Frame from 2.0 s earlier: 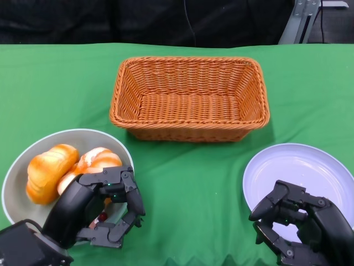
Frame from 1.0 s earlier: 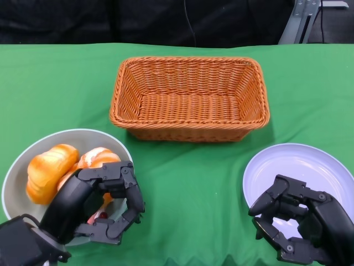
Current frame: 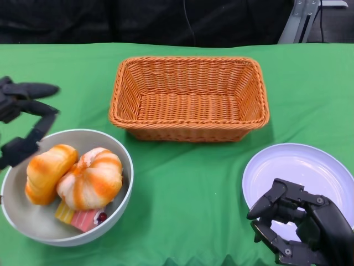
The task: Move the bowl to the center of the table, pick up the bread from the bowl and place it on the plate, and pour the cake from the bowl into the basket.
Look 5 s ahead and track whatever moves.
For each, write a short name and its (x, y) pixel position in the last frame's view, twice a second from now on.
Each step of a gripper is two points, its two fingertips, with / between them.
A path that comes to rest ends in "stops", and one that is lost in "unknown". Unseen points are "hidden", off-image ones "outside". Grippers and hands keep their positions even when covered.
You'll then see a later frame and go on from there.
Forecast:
grey bowl: (67, 187) (67, 187) (67, 187) (67, 187) (69, 186) (103, 190) (122, 198) (143, 206) (161, 212) (172, 214) (172, 213)
golden striped bread roll: (50, 174) (50, 174) (50, 174) (51, 174) (59, 170) (88, 177) (103, 188) (121, 198) (138, 204) (148, 206) (147, 201)
pale round striped bread roll: (91, 180) (91, 180) (91, 180) (92, 180) (98, 180) (134, 185) (151, 191) (170, 199) (188, 206) (198, 209) (196, 209)
multicolored striped cake: (90, 202) (90, 202) (90, 202) (90, 202) (92, 201) (119, 205) (138, 212) (158, 221) (174, 227) (184, 229) (183, 228)
left black gripper: (56, 112)/(59, 89) (6, 136)/(0, 119) (17, 155)/(0, 139) (26, 163)/(7, 144) (45, 158)/(25, 139) (77, 167)/(60, 142) (93, 178)/(78, 151) (112, 187)/(100, 160) (129, 193)/(117, 166) (139, 195)/(127, 166) (138, 184)/(124, 149)
right black gripper: (251, 222)/(247, 218) (251, 223)/(247, 219) (251, 223)/(247, 219) (250, 221)/(246, 217) (250, 221)/(245, 216) (249, 220)/(244, 216) (248, 220)/(242, 216) (246, 220)/(241, 216) (243, 218)/(238, 214) (241, 220)/(236, 215) (241, 220)/(236, 215)

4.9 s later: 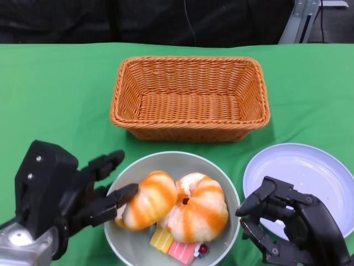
left black gripper: (138, 187)/(124, 153) (135, 173)/(122, 131) (111, 161)/(117, 136) (102, 160)/(112, 144) (95, 160)/(107, 152) (95, 159)/(105, 156) (104, 157)/(109, 154) (116, 156)/(107, 150) (106, 149)/(102, 146) (95, 149)/(99, 147) (90, 151)/(99, 148)
right black gripper: (241, 220)/(236, 215) (241, 220)/(236, 215) (243, 222)/(239, 216) (229, 221)/(216, 202) (212, 220)/(190, 185) (194, 221)/(166, 175) (176, 225)/(145, 176) (164, 229)/(131, 181) (157, 233)/(125, 189) (150, 232)/(120, 194) (147, 227)/(121, 195)

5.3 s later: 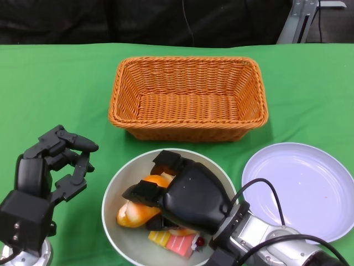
golden striped bread roll: (147, 201) (156, 188) (169, 165) (240, 140) (296, 147) (321, 168) (326, 168) (327, 167) (326, 174) (322, 182) (321, 180)
lavender plate: (302, 194) (302, 194) (302, 194) (302, 194) (302, 194) (302, 194) (302, 194) (302, 194) (302, 193) (303, 190) (304, 186)
left black gripper: (88, 151)/(98, 148) (87, 153)/(97, 150) (85, 154)/(96, 152) (83, 155)/(93, 153) (81, 156)/(91, 154) (80, 156)/(90, 153) (78, 156)/(89, 153) (78, 157)/(88, 154) (79, 159)/(88, 156) (80, 161)/(89, 159) (81, 162)/(89, 160)
right black gripper: (145, 225)/(122, 196) (152, 204)/(135, 173) (164, 185)/(153, 147) (234, 159)/(230, 121) (287, 160)/(287, 125) (312, 171)/(314, 141) (314, 176)/(318, 144) (313, 178)/(317, 146) (313, 186)/(314, 154) (307, 197)/(307, 160) (297, 201)/(299, 151)

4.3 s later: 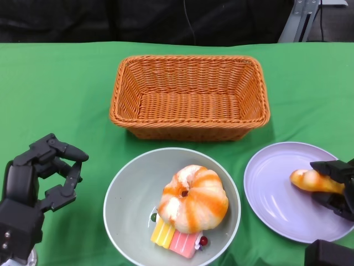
pale round striped bread roll: (194, 199) (194, 199) (194, 199) (194, 199) (194, 199) (194, 199) (194, 199) (194, 200) (196, 200) (199, 198) (196, 189)
lavender plate: (302, 192) (304, 188) (305, 183) stops
left black gripper: (80, 161)/(88, 158) (81, 162)/(89, 160) (81, 163)/(89, 161) (82, 162)/(90, 159) (87, 163)/(95, 160) (91, 163)/(98, 161) (97, 163)/(105, 160) (101, 162)/(108, 160) (101, 163)/(109, 161) (101, 165)/(109, 163) (102, 167)/(110, 164)
right black gripper: (311, 195)/(310, 164) (301, 199)/(302, 155) (290, 203)/(294, 145) (268, 194)/(274, 137) (230, 209)/(215, 150) (213, 227)/(183, 171) (206, 239)/(168, 196) (202, 244)/(162, 209) (198, 245)/(159, 213) (194, 240)/(158, 212) (186, 230)/(159, 206)

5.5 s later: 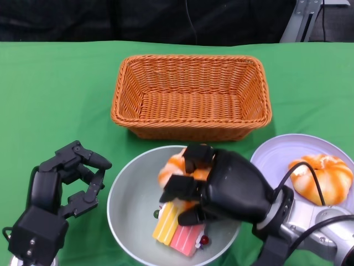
golden striped bread roll: (320, 179) (320, 179) (320, 179) (320, 179) (320, 178) (321, 175) (322, 170) (322, 168) stops
pale round striped bread roll: (194, 180) (211, 158) (244, 143) (286, 148) (300, 166) (297, 176) (299, 173) (293, 170) (278, 168) (272, 171) (267, 173)
lavender plate: (305, 183) (305, 183) (305, 183) (305, 183) (305, 182) (305, 179) (307, 175) stops
left black gripper: (103, 169)/(112, 166) (103, 169)/(111, 165) (100, 168)/(108, 165) (94, 168)/(103, 165) (93, 168)/(102, 165) (91, 167)/(101, 164) (91, 168)/(100, 165) (91, 168)/(100, 165) (91, 169)/(100, 166) (89, 170)/(98, 168) (87, 172)/(97, 169)
right black gripper: (178, 220)/(160, 201) (194, 200)/(177, 180) (223, 181)/(209, 162) (261, 180)/(249, 159) (275, 192)/(263, 171) (272, 199)/(262, 179) (274, 196)/(263, 175) (269, 198)/(257, 175) (254, 205)/(243, 177) (255, 209)/(244, 180) (256, 213)/(245, 183)

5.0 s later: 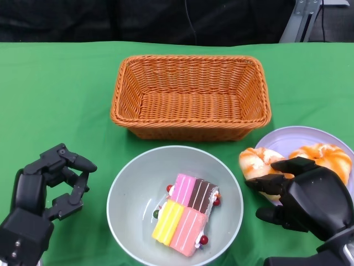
left black gripper: (87, 172)/(97, 169) (87, 171)/(97, 168) (87, 169)/(96, 166) (87, 170)/(96, 167) (90, 172)/(100, 167) (110, 198)/(120, 161) (94, 242)/(124, 186) (79, 256)/(122, 201) (83, 254)/(128, 204) (104, 250)/(144, 217) (112, 248)/(149, 219)
right black gripper: (256, 213)/(245, 183) (256, 213)/(244, 178) (251, 217)/(239, 170) (271, 219)/(270, 181) (288, 224)/(297, 193) (293, 226)/(302, 194) (291, 221)/(298, 189) (290, 222)/(296, 191) (287, 222)/(293, 192) (284, 223)/(291, 193) (283, 222)/(290, 193)

